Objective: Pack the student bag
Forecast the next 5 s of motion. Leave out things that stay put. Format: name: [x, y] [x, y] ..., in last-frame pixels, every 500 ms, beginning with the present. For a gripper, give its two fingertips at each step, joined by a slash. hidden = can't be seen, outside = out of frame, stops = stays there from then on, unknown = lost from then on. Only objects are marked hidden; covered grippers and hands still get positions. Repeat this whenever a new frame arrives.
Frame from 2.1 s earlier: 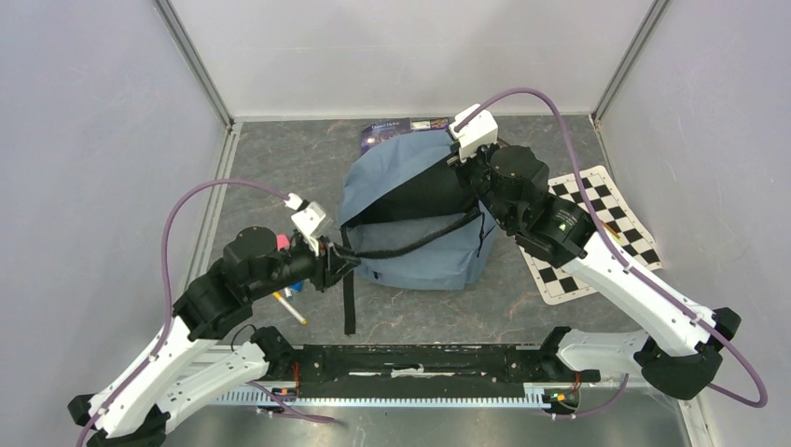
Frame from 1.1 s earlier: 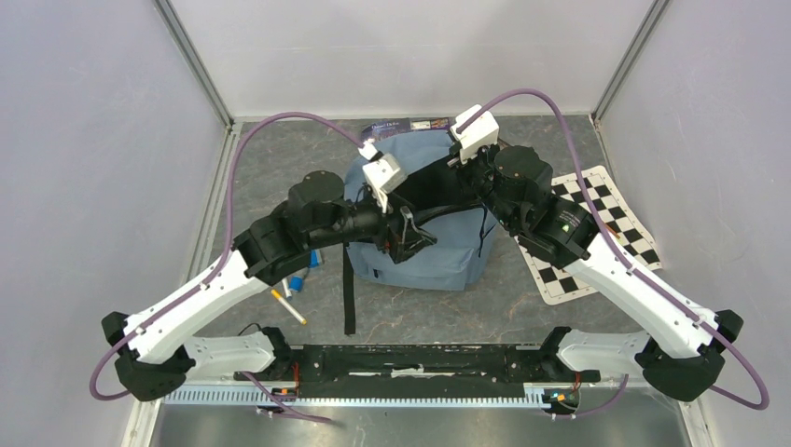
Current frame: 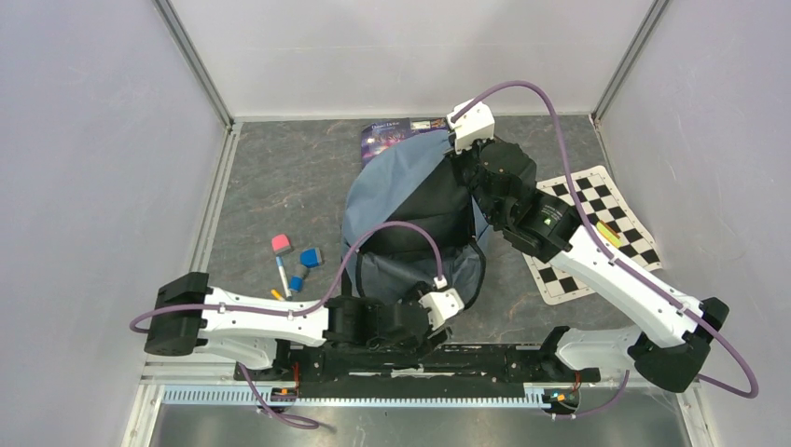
blue-grey backpack: [415, 227] [415, 227] [414, 228] [414, 228] [414, 228] [412, 230] [404, 240] [396, 249] stops
robot's left gripper: [425, 308]/[441, 337] [409, 240]/[441, 276] [359, 181]/[401, 206] [342, 99]/[385, 109] [333, 99]/[364, 93] [358, 129]/[382, 121] [349, 159]/[373, 149] [314, 158]/[341, 146] [331, 149]/[354, 135] [348, 144]/[367, 127] [364, 152]/[382, 136]
robot's right gripper: [457, 140]/[457, 140] [444, 159]/[469, 144] [437, 191]/[471, 160] [482, 88]/[526, 79] [511, 131]/[542, 142] [477, 146]/[503, 155] [416, 162]/[440, 168] [368, 181]/[395, 184] [423, 155]/[450, 160] [427, 139]/[452, 143] [433, 144]/[457, 149]

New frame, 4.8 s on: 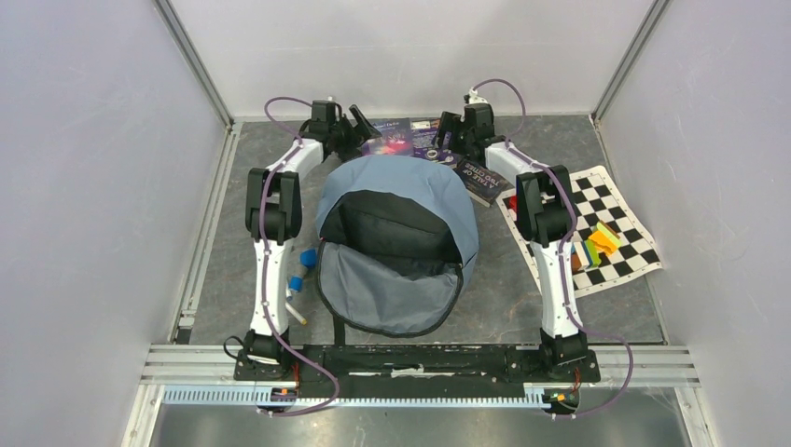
dark blue book with glowing cover art: [388, 151] [393, 148] [402, 148] [410, 149] [424, 146] [464, 119] [467, 104] [475, 69] [458, 190] [456, 207] [456, 207]
purple paperback with white text: [430, 147] [430, 146] [429, 147] [430, 149] [436, 148] [467, 130] [467, 107] [456, 94] [444, 163] [442, 173] [442, 173]
robot's left gripper: [361, 151]/[380, 135] [367, 153]/[381, 142] [376, 155]/[386, 147] [388, 153]/[393, 149] [369, 134]/[387, 119] [316, 87]/[339, 73] [328, 75]/[349, 61] [388, 43]/[406, 35] [393, 62]/[411, 52] [380, 93]/[400, 81] [359, 109]/[382, 98]
robot's right gripper: [435, 143]/[461, 147] [423, 142]/[443, 148] [414, 141]/[435, 148] [418, 143]/[422, 145] [434, 147]/[439, 148] [474, 110]/[481, 111] [482, 89]/[490, 91] [490, 52]/[496, 53] [525, 18]/[525, 18] [495, 153]/[517, 156] [472, 214]/[492, 214]

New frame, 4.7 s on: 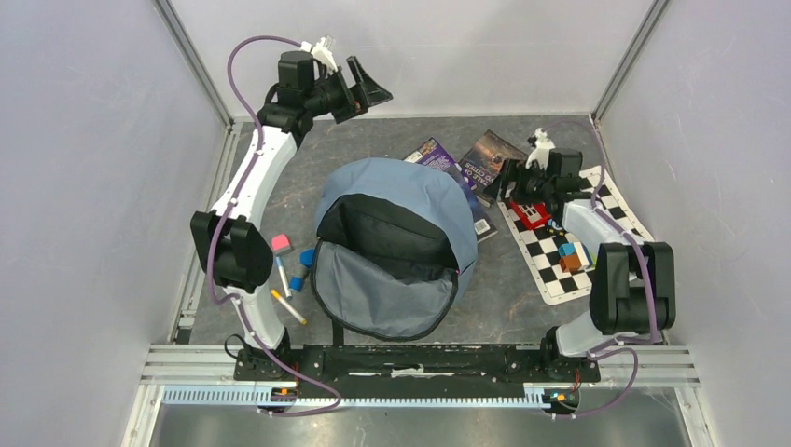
dark blue book with glowing cover art: [456, 207] [456, 207] [459, 203] [488, 153] [464, 120] [382, 130] [359, 196] [385, 225] [390, 244] [391, 256] [393, 267]
robot's left gripper: [368, 108]/[390, 96] [344, 110]/[369, 99] [296, 142]/[327, 126] [287, 160]/[318, 143] [287, 167]/[317, 148] [290, 162]/[319, 141] stops
robot's right gripper: [485, 190]/[508, 192] [467, 215]/[482, 215] [466, 214]/[466, 214] [509, 168]/[513, 168] [493, 93]/[497, 90] [427, 135]/[429, 128] [392, 205]/[393, 198] [410, 223]/[412, 216] [418, 249]/[420, 243] [404, 252]/[411, 232] [384, 253]/[393, 219]

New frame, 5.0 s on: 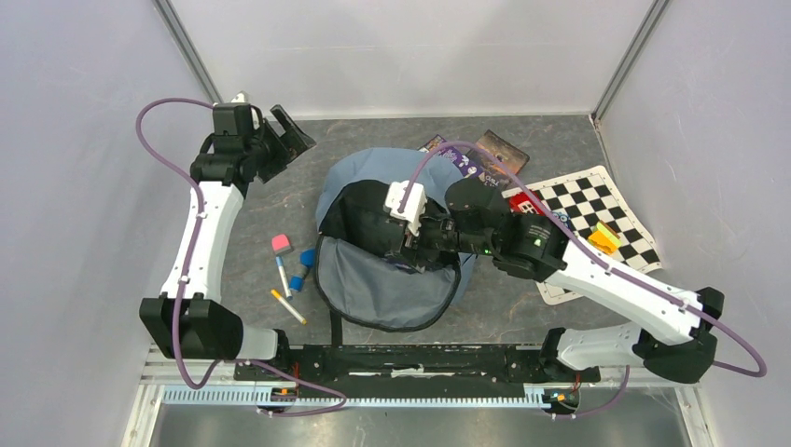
purple paperback with white text: [447, 168] [447, 168] [447, 168] [447, 168] [447, 168] [447, 169] [440, 168] [440, 154] [478, 67] [466, 58] [372, 170]
robot's left gripper: [286, 164]/[312, 142] [291, 160]/[316, 139] [333, 166]/[356, 146] [361, 180]/[381, 159] [376, 174]/[394, 154] [387, 171]/[402, 153] [398, 167]/[404, 159] [382, 163]/[397, 145] [319, 107]/[344, 89] [300, 120]/[327, 102] [296, 173]/[323, 152]
robot's right gripper: [386, 253]/[395, 220] [366, 213]/[385, 162] [422, 74]/[455, 56] [482, 130]/[511, 131] [458, 130]/[480, 130] [434, 151]/[452, 150] [422, 163]/[433, 166] [438, 151]/[439, 151] [495, 44]/[498, 44] [498, 19]/[501, 16] [389, 147]/[390, 140]

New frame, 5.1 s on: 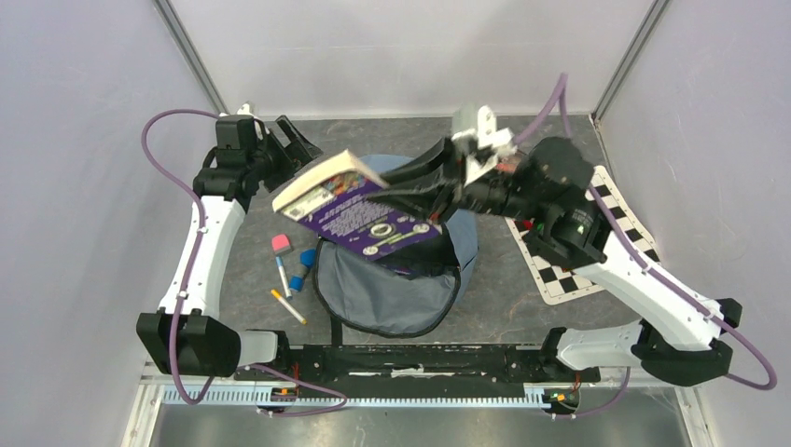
blue-grey backpack: [395, 246] [393, 246] [393, 247] [390, 252] [389, 256] [392, 258] [393, 260] [390, 269] [393, 259] [398, 238] [399, 232]
dark blue book with glowing cover art: [393, 272] [393, 274] [393, 275] [391, 280] [391, 285] [391, 288] [392, 292] [389, 298] [391, 293] hidden hidden
purple paperback with white text: [358, 207] [381, 235] [390, 242] [392, 254] [396, 265] [397, 271] [397, 275] [396, 280] [396, 276] [403, 264] [405, 261]
robot's left gripper: [294, 172]/[320, 152] [290, 175]/[316, 153] [288, 179]/[314, 157] [289, 182]/[315, 161] [290, 183]/[316, 162] [294, 182]/[319, 162] [296, 181]/[321, 161] [296, 179]/[321, 159] [308, 173]/[332, 157] [326, 149]/[347, 143] [342, 150]/[364, 147]
robot's right gripper: [366, 186]/[367, 179] [379, 231]/[380, 225] [382, 231]/[384, 225] [371, 245]/[374, 236] [375, 246]/[384, 223] [365, 256]/[377, 219] [364, 267]/[374, 223] [371, 288]/[377, 243] [372, 262]/[384, 219] [379, 208]/[396, 171] [375, 234]/[386, 195]

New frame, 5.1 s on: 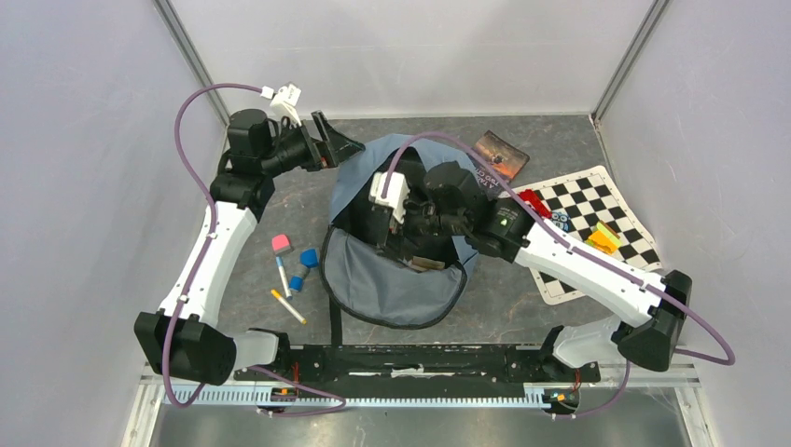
blue-grey backpack: [399, 232] [394, 259] [383, 310] [375, 351] [374, 352] [374, 352] [374, 352] [374, 352] [389, 298] [394, 249] [376, 215]
purple paperback with white text: [405, 262] hidden hidden hidden hidden hidden hidden hidden hidden hidden [383, 206]
robot's left gripper: [341, 150]/[364, 146] [338, 146]/[362, 142] [323, 120]/[350, 116] [325, 143]/[351, 132] [310, 155]/[336, 139] [306, 160]/[333, 145] [304, 159]/[331, 145] [303, 158]/[330, 144] [304, 158]/[330, 144] [323, 142]/[346, 149] [342, 125]/[366, 140]
robot's right gripper: [375, 251]/[384, 211] [360, 232]/[371, 181] [398, 95]/[438, 63] [381, 252]/[390, 212] [367, 356]/[364, 308] [361, 422]/[356, 373] outside/[351, 402] outside/[346, 412] [366, 372]/[366, 372] [406, 207]/[406, 207] [376, 118]/[376, 118]

